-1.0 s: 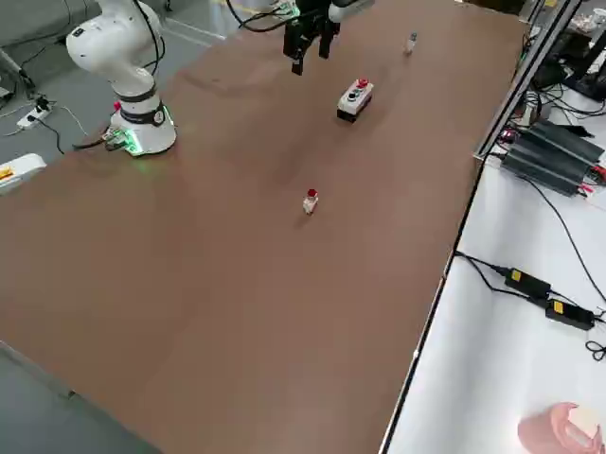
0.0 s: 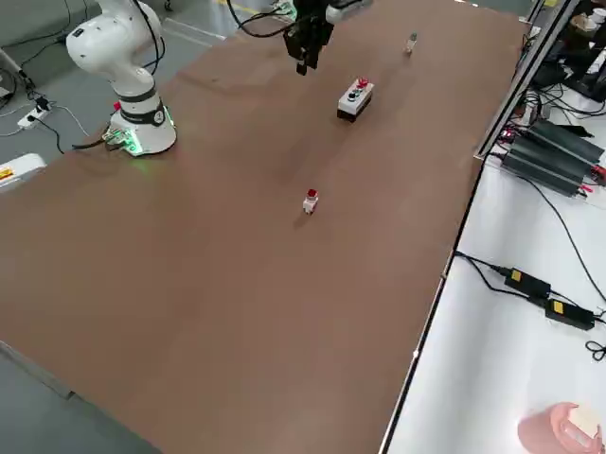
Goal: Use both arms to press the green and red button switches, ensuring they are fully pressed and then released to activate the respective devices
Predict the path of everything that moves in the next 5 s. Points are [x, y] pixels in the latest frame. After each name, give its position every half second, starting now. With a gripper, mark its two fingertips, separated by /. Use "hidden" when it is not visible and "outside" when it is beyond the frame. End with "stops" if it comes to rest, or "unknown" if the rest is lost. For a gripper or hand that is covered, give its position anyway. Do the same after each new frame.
robot's left gripper: outside outside outside [427, 1]/[428, 0] [420, 12]/[420, 11] [417, 26]/[417, 26] [415, 28]/[415, 28] stops
robot's right gripper: [302, 73]/[312, 67] [320, 101]/[320, 101] [330, 151]/[330, 151] [331, 174]/[331, 174] [323, 186]/[324, 186] [318, 194]/[319, 193] [320, 194]/[320, 194] [320, 196]/[320, 196] stops

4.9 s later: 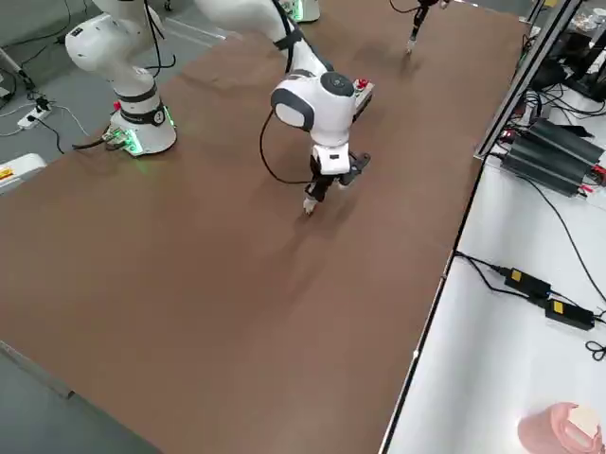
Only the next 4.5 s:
robot's left gripper: [416, 30]/[416, 30] [416, 31]/[416, 31] [416, 32]/[416, 32] [416, 33]/[416, 33] [416, 32]/[416, 32] [415, 31]/[415, 31] [415, 29]/[415, 29] [424, 19]/[425, 19] outside outside
robot's right gripper: [320, 200]/[320, 200] [322, 198]/[322, 198] [323, 193]/[326, 189] [320, 195]/[336, 178] [324, 184]/[343, 165] [319, 148]/[340, 130] [317, 111]/[338, 93] [315, 101]/[337, 84] [315, 97]/[337, 80] [312, 79]/[333, 63]

